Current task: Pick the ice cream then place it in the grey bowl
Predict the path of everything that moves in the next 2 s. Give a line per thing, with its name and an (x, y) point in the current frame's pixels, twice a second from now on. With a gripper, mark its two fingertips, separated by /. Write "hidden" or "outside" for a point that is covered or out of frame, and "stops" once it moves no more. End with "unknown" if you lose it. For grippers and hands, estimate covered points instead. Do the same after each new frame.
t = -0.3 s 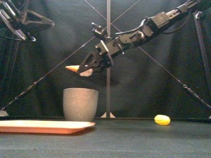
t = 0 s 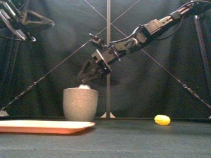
right gripper: (78, 78)/(83, 82) (88, 55)/(91, 60) (137, 7)/(135, 18) (158, 4)/(152, 16) (170, 1)/(163, 15)

